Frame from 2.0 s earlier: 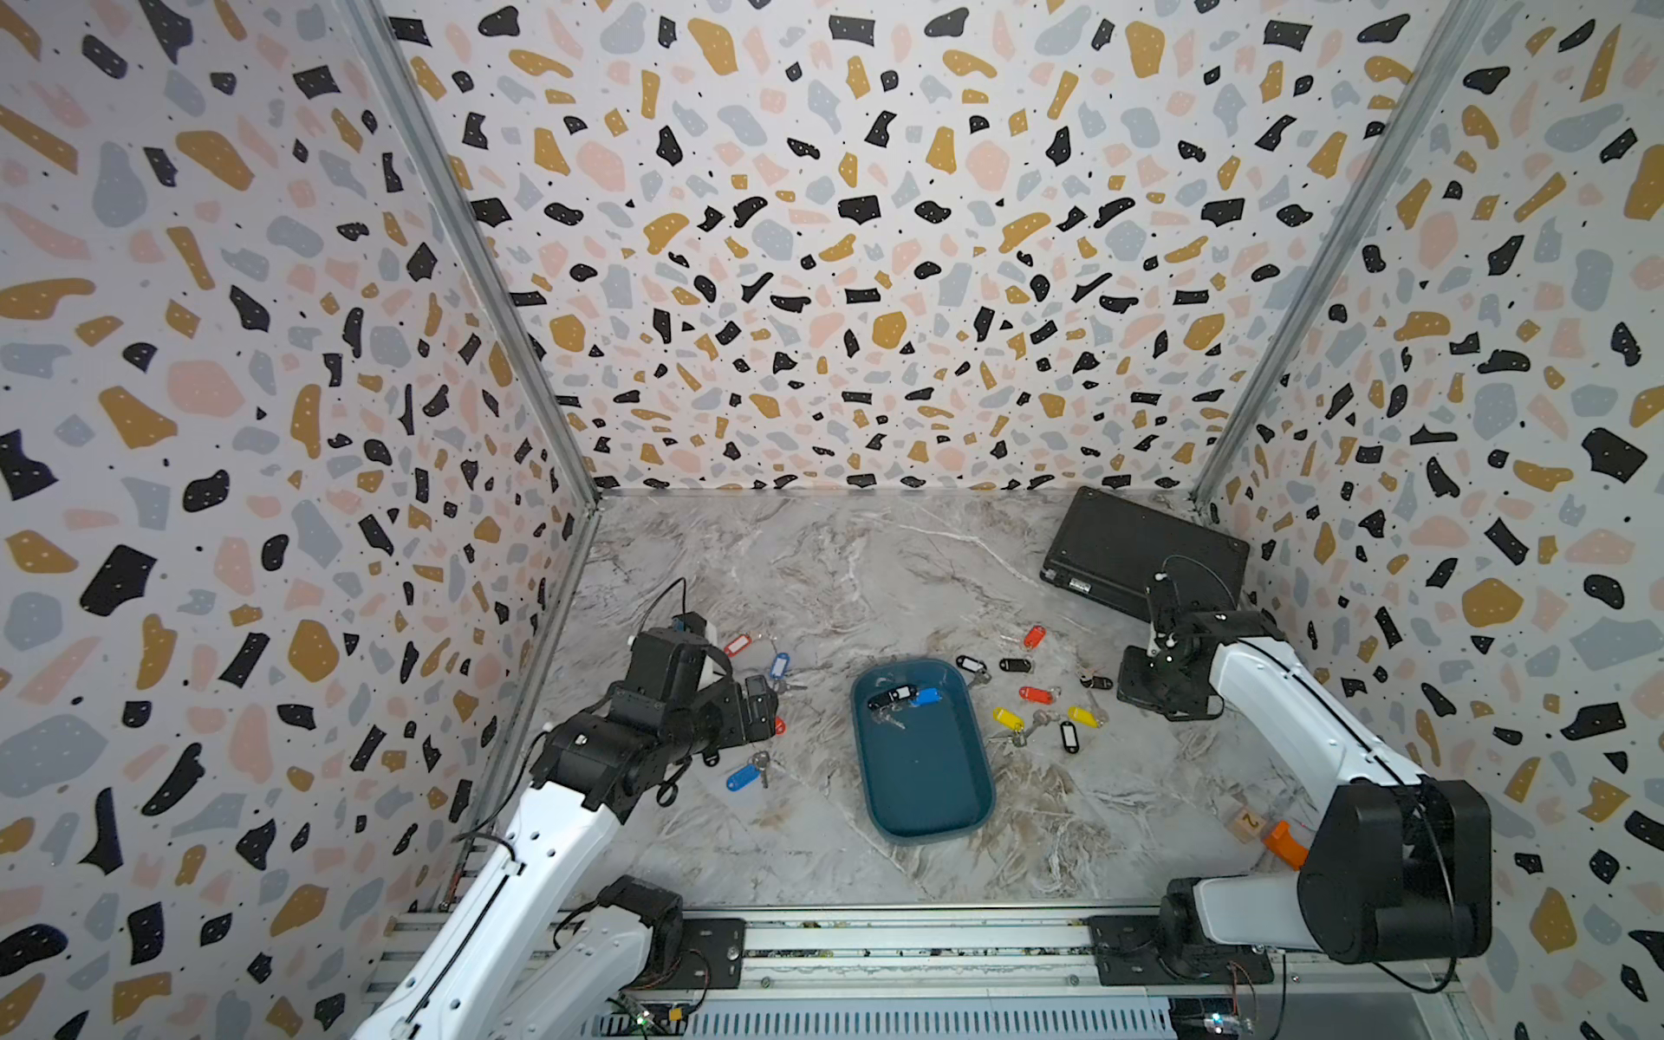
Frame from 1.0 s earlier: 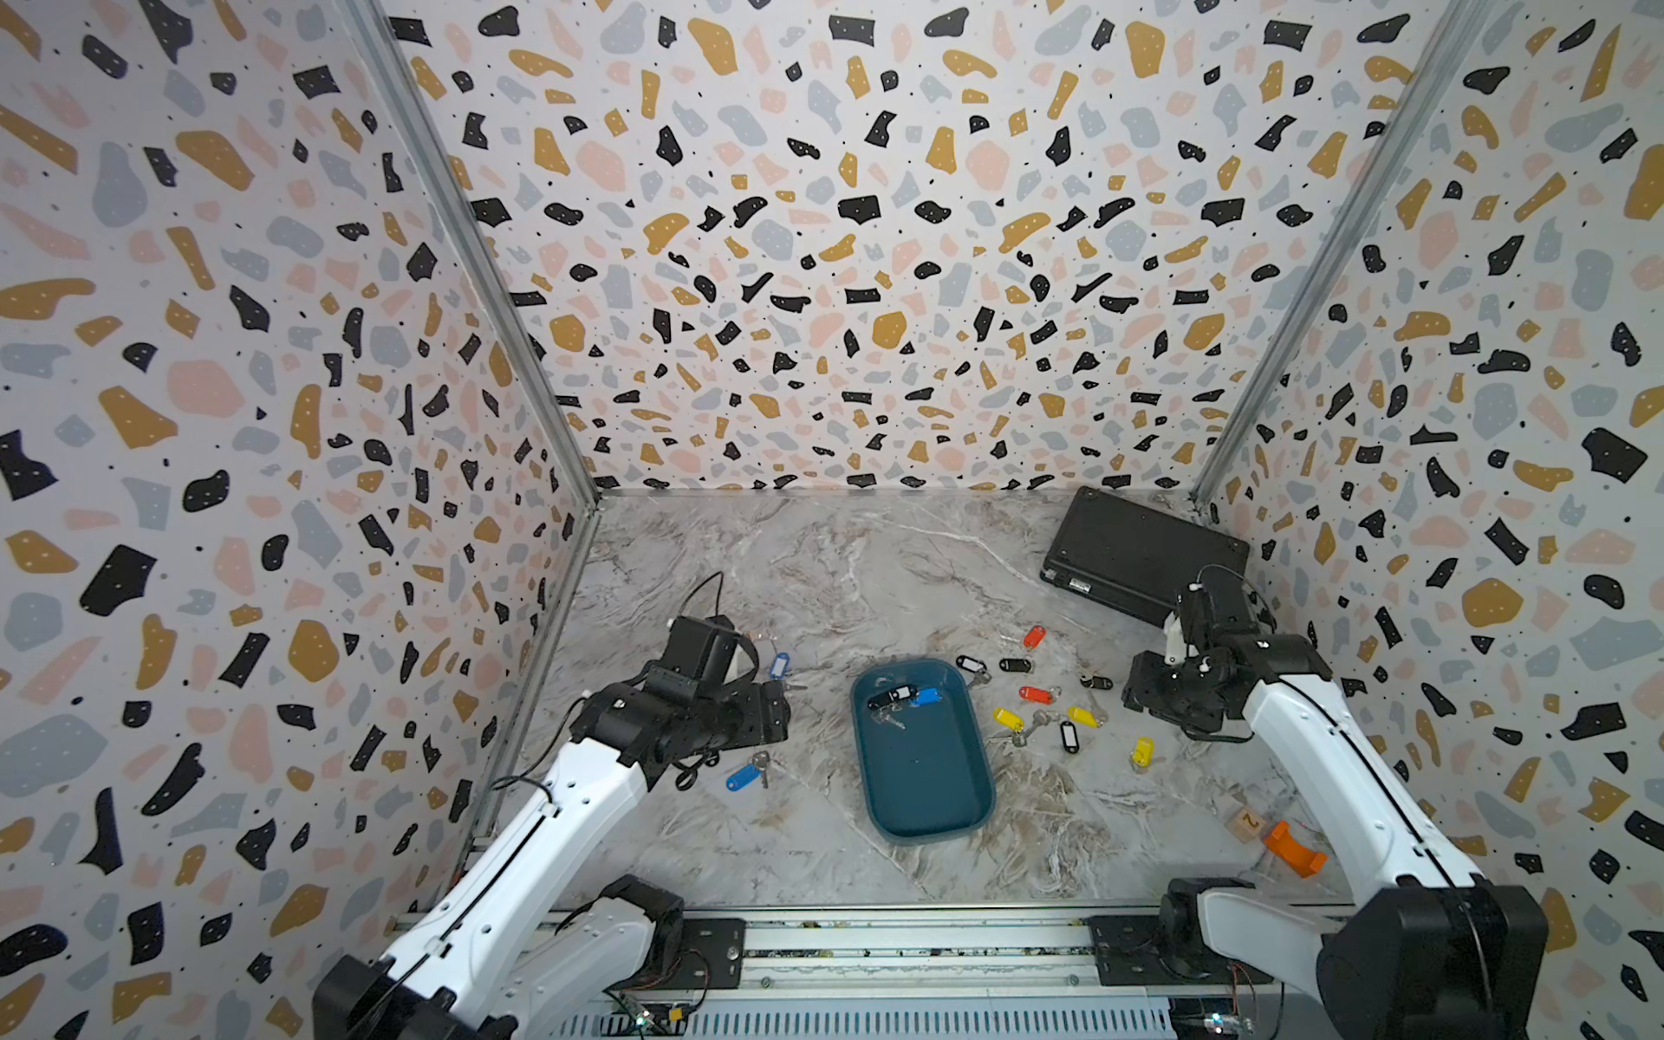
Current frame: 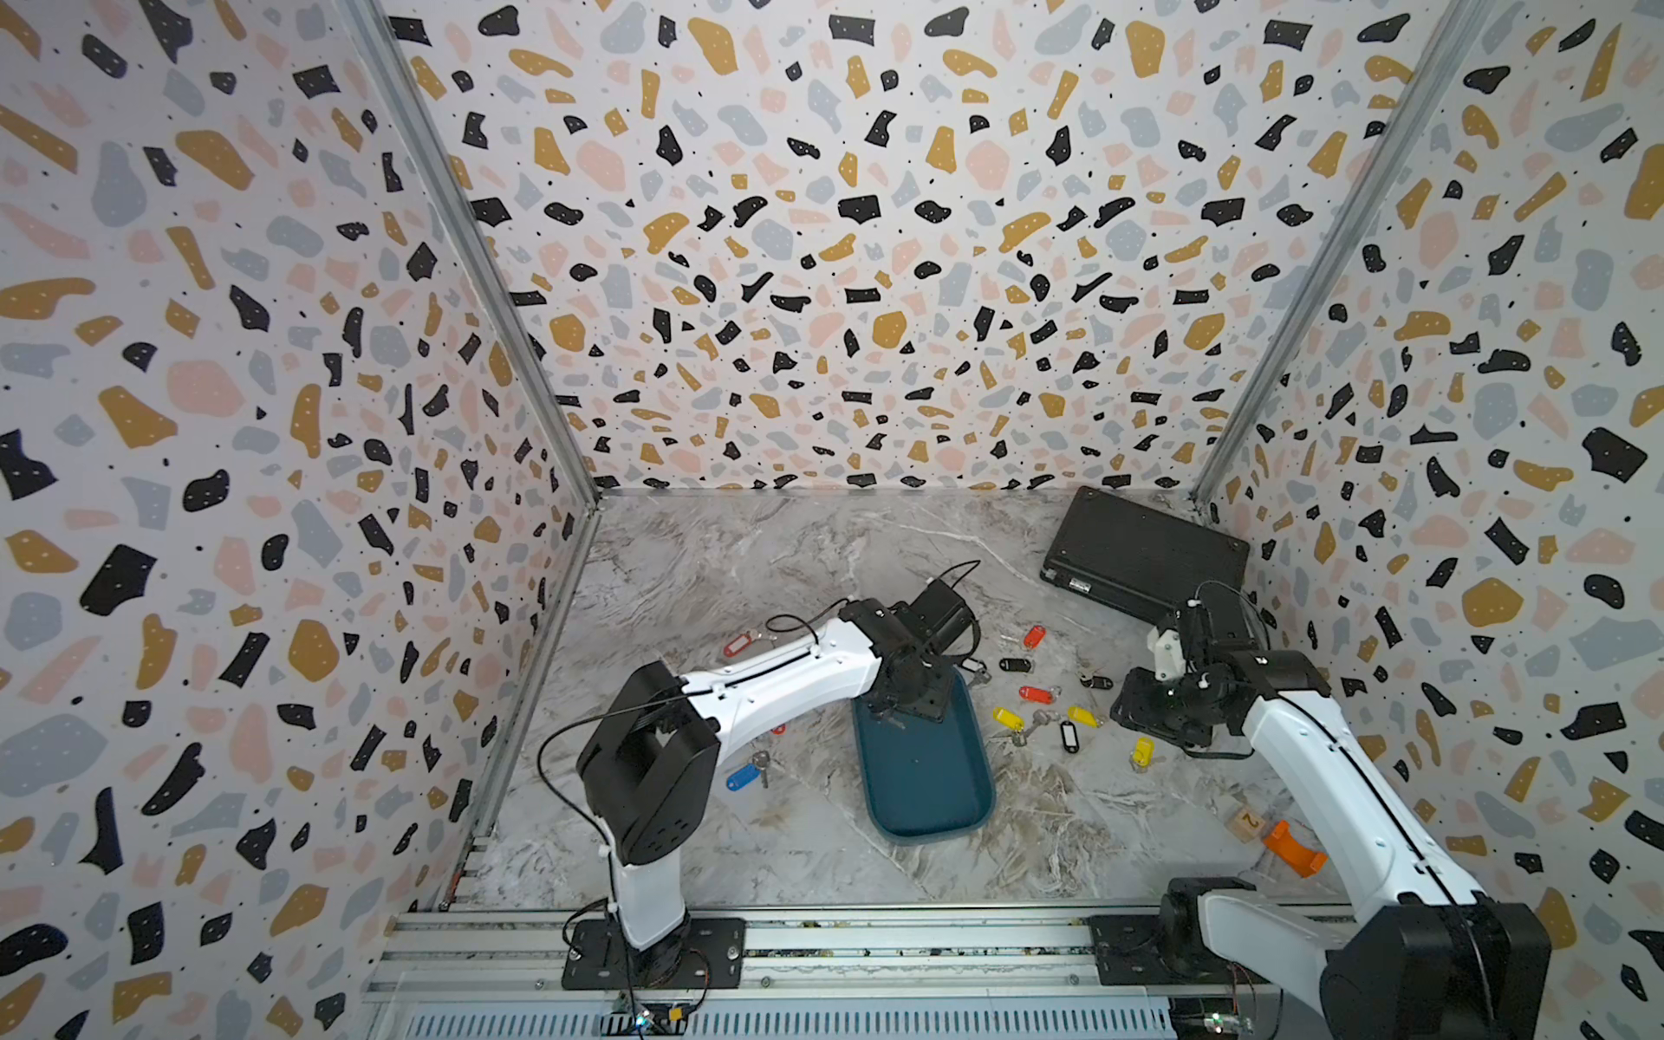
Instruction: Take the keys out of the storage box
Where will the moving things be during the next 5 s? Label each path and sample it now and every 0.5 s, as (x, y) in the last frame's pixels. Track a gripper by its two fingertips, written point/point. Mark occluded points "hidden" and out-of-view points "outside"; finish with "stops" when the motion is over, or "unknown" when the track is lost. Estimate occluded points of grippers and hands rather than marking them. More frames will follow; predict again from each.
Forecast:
key with blue tag: hidden hidden hidden hidden hidden (926, 694) hidden (926, 759) (926, 759) (931, 759) (864, 698)
key with black-and-white tag: hidden hidden (897, 694) (897, 694) (897, 694) (891, 700) (893, 723) (892, 734) (892, 736) hidden hidden
left gripper: (876, 705)/(931, 718) (892, 705)/(939, 715) (903, 702)/(943, 707) (907, 699)/(941, 705) (910, 695)/(935, 700) (908, 688)/(927, 691) (907, 716)/(926, 718) (895, 737)/(934, 742) (888, 743)/(938, 748) (906, 749)/(941, 753) (848, 693)/(868, 692)

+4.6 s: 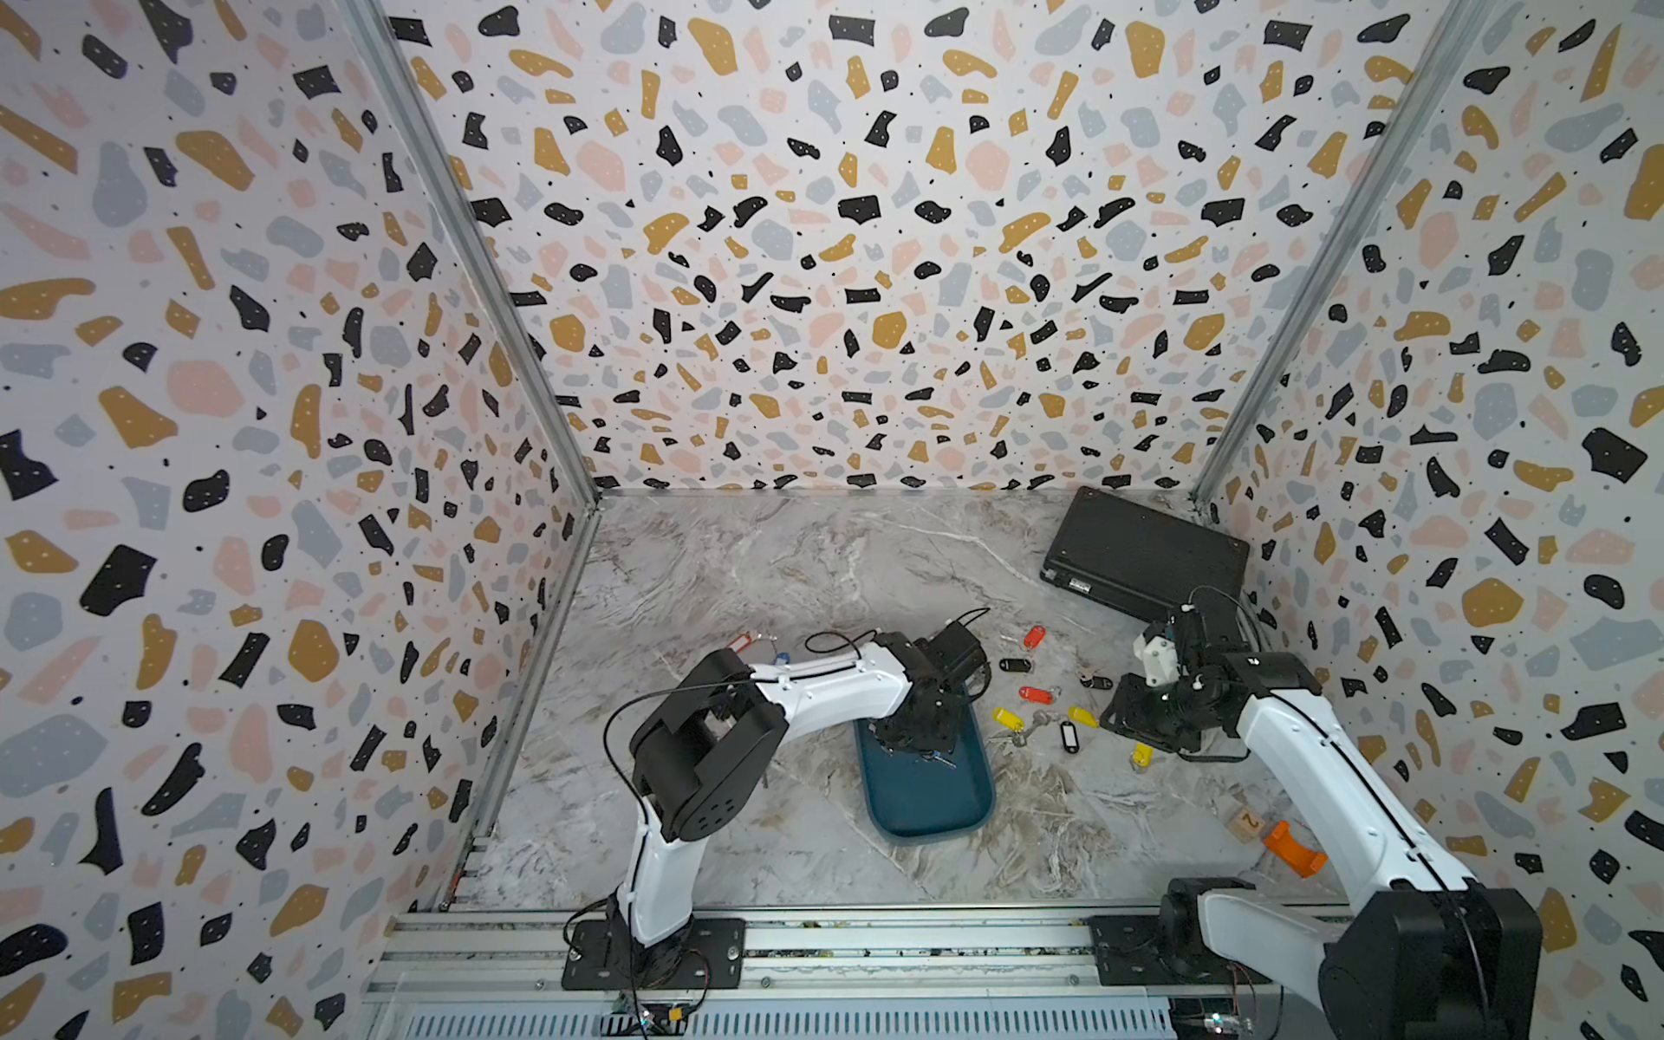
key with blue tag: (933, 759) (847, 683) (736, 640) (658, 679) hidden hidden hidden hidden hidden hidden hidden
key with black-and-white tag: hidden hidden (892, 736) (892, 736) (892, 736) (892, 736) hidden hidden hidden (942, 689) (994, 619)
left gripper: (913, 751)/(941, 754) (831, 678)/(850, 676) (725, 632)/(741, 624) (642, 676)/(658, 666) (677, 639)/(697, 658) (718, 641)/(734, 675) (741, 653)/(752, 689) (745, 654)/(755, 690) stops
right gripper: (1118, 684)/(1102, 723) (1118, 684)/(1102, 723) (1118, 684)/(1102, 723) (1118, 684)/(1102, 723) (1044, 691)/(1041, 730) (944, 719)/(954, 753) (885, 731)/(900, 759) (879, 733)/(892, 753) (890, 730)/(900, 740) (937, 672)/(948, 678) (988, 601)/(1005, 609)

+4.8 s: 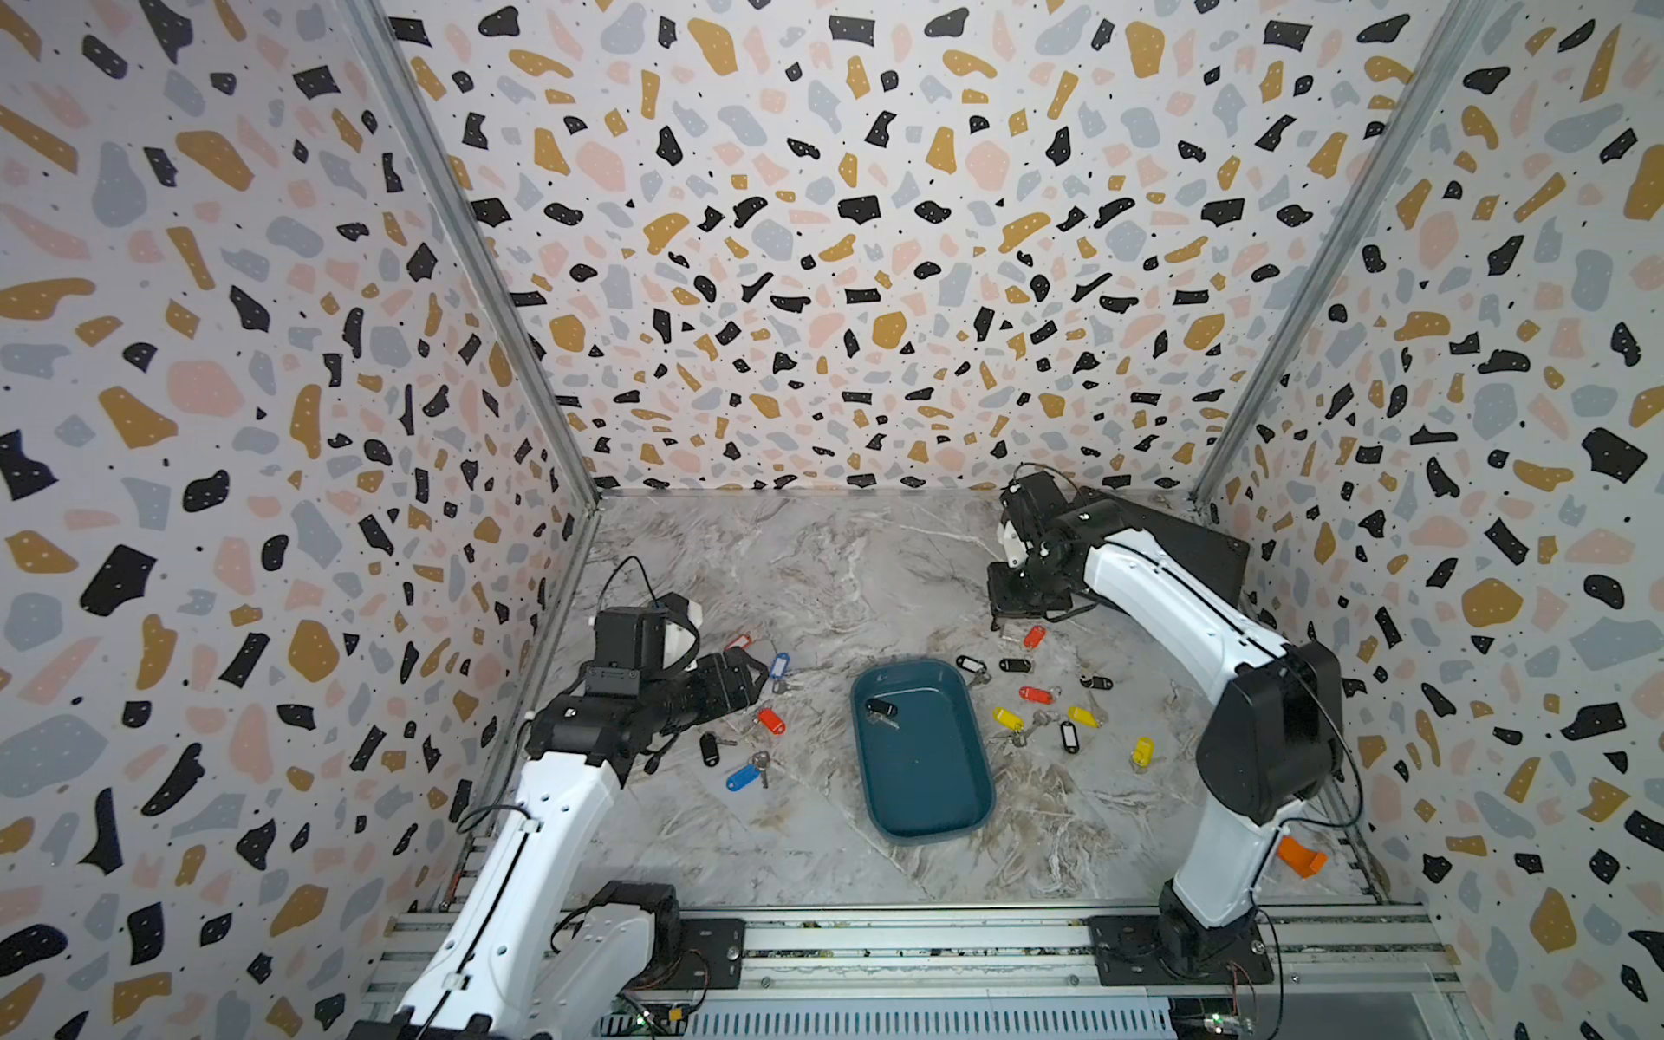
key with black tag: (881, 710) (881, 710) (881, 710) (881, 710) hidden hidden (881, 710) (881, 710) (886, 707) (883, 681) (813, 618)
left gripper: (754, 655)/(764, 694) (761, 658)/(769, 699) (784, 670)/(789, 712) (836, 699)/(855, 729) (880, 730)/(930, 733) (876, 723)/(906, 738) (875, 712)/(899, 725) (882, 712)/(897, 722) (887, 707)/(900, 714) (878, 671)/(891, 672) (804, 611)/(819, 609)
right gripper: (991, 603)/(1001, 611) (984, 598)/(1011, 606) (1009, 599)/(1032, 617) (1063, 617)/(1065, 653) (1080, 646)/(1083, 685) (1073, 654)/(1076, 690) (1071, 659)/(1074, 695) stops

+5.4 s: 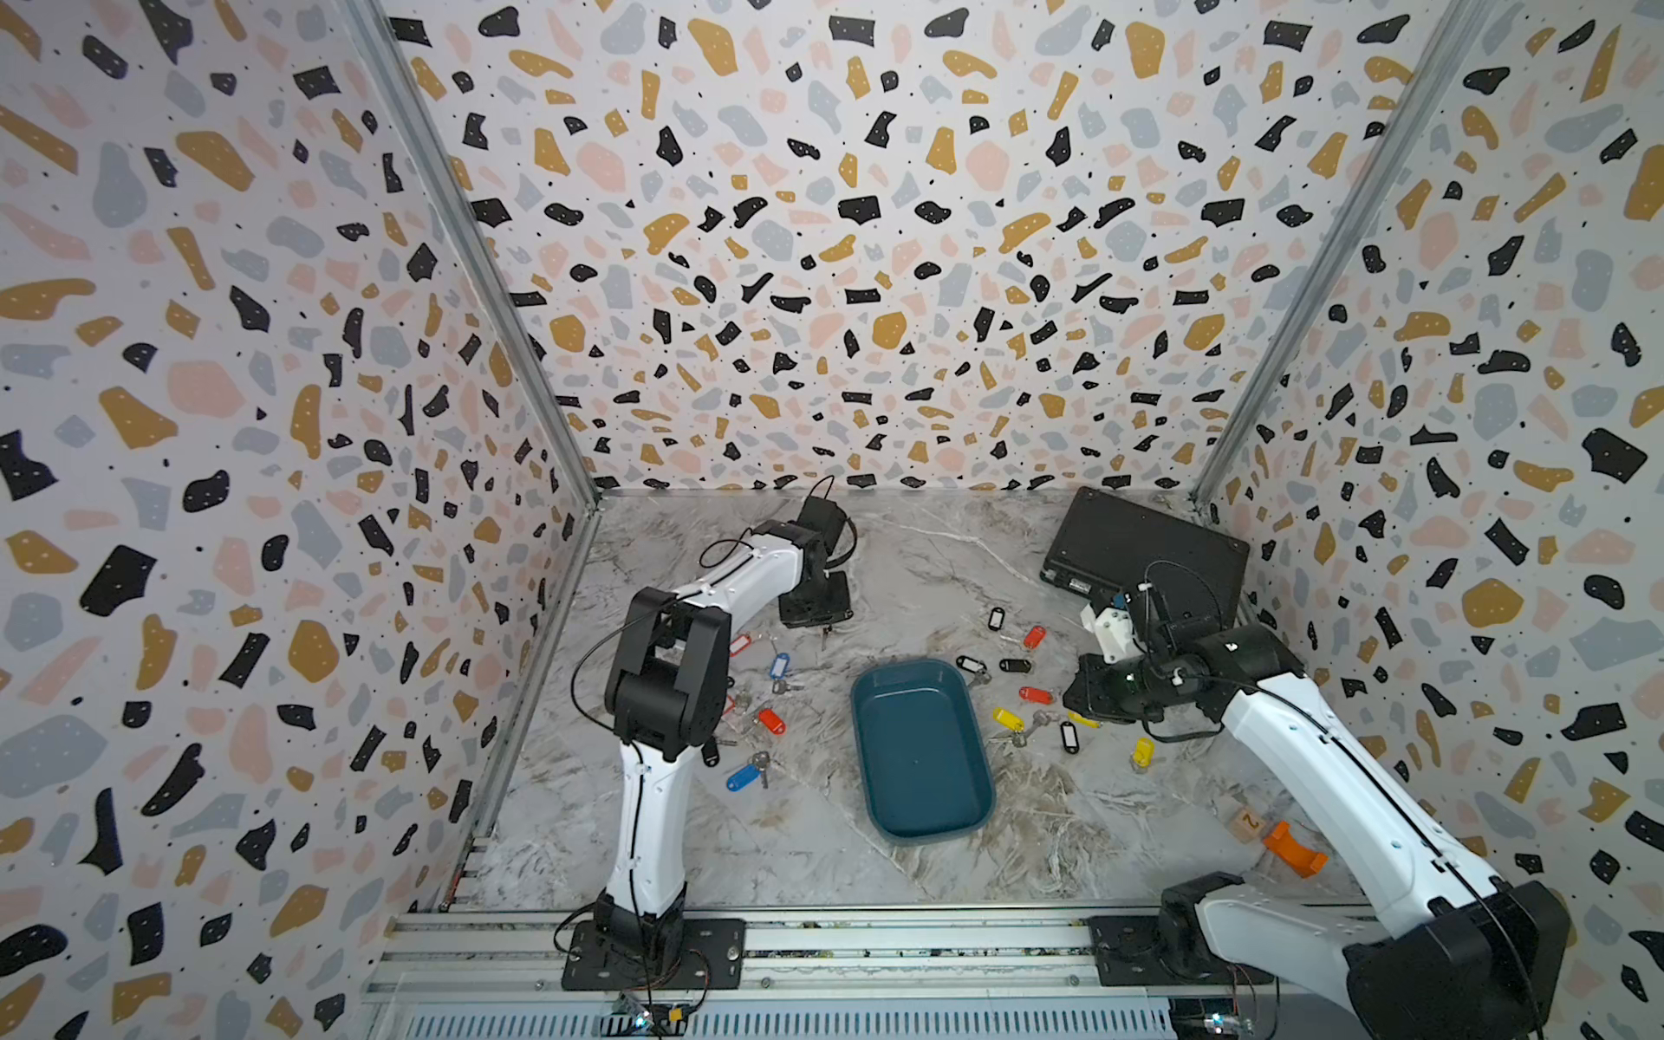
left gripper: (816, 621)/(840, 621) (772, 621)/(824, 616) (632, 530)/(733, 530) (624, 629)/(731, 621) (625, 649)/(727, 642) stops
right gripper: (1074, 673)/(1076, 712) (1069, 673)/(1069, 710) (1095, 588)/(1183, 582) (1079, 663)/(1170, 653) (1094, 656)/(1193, 653) stops

